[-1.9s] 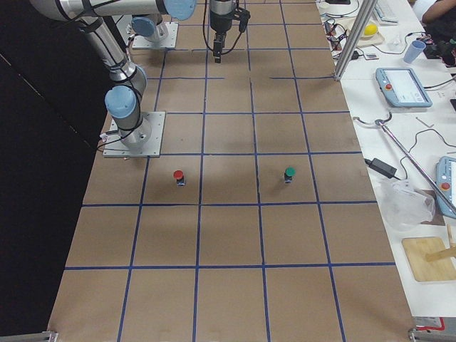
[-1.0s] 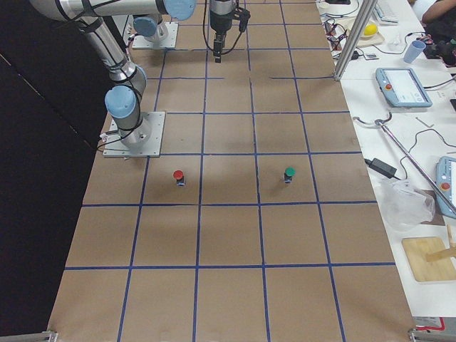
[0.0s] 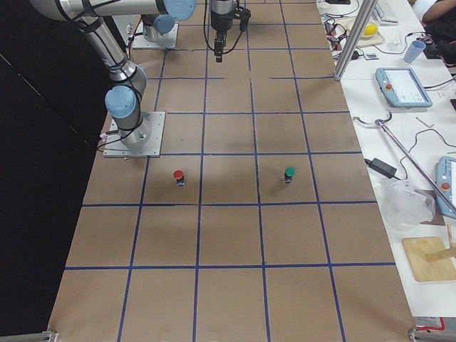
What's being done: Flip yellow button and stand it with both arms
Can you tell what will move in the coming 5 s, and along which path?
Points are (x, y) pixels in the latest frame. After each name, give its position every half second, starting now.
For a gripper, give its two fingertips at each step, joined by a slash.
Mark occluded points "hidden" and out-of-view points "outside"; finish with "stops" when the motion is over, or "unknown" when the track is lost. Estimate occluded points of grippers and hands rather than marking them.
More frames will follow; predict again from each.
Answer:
robot's left gripper: outside outside outside/(230, 5) (234, 5)/(230, 11) (234, 7)/(230, 12) (234, 8)/(232, 11) (238, 3)/(236, 5) outside outside outside outside
robot's right gripper: (223, 47)/(219, 61) (224, 47)/(220, 61) (224, 47)/(220, 61) (224, 47)/(220, 61) (224, 47)/(220, 61) (224, 47)/(220, 61) (224, 47)/(220, 61) (226, 47)/(222, 61) (233, 39)/(224, 55) (244, 24)/(227, 38) (256, 5)/(234, 12)

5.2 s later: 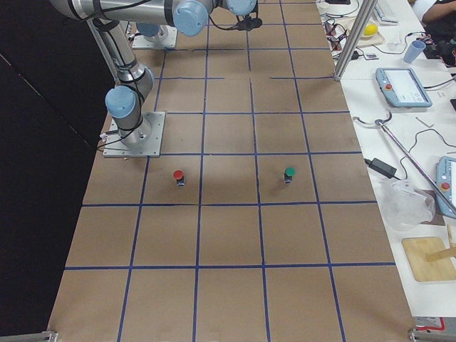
robot's right gripper: outside outside outside outside outside outside outside outside (259, 1)/(250, 2) (251, 26)/(243, 30) (242, 51)/(237, 57)

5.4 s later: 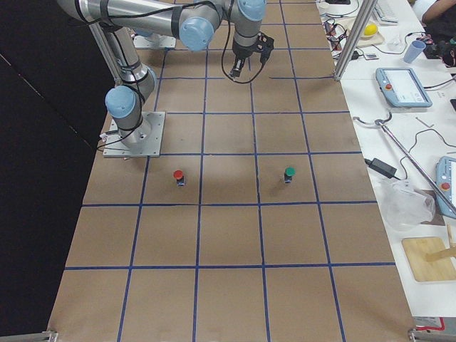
yellow push button: (236, 71) (238, 99) (241, 126) (243, 149) (243, 167) (242, 174) (240, 174) (240, 175) stops
robot's right gripper: (240, 71)/(238, 79) (245, 95)/(248, 102) (244, 126)/(247, 132) (247, 154)/(248, 162) (246, 168)/(247, 175) (243, 169)/(244, 176) (242, 169)/(243, 176) (241, 170)/(242, 177) (241, 171)/(241, 178) (240, 170)/(241, 180) (239, 168)/(241, 182)

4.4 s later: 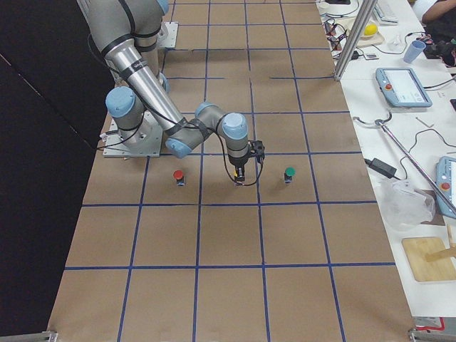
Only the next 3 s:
robot's right gripper: (240, 170)/(241, 180) (240, 168)/(241, 181) (236, 166)/(238, 183) (229, 138)/(227, 156) (228, 87)/(224, 103) (225, 51)/(220, 66) (226, 46)/(222, 59)

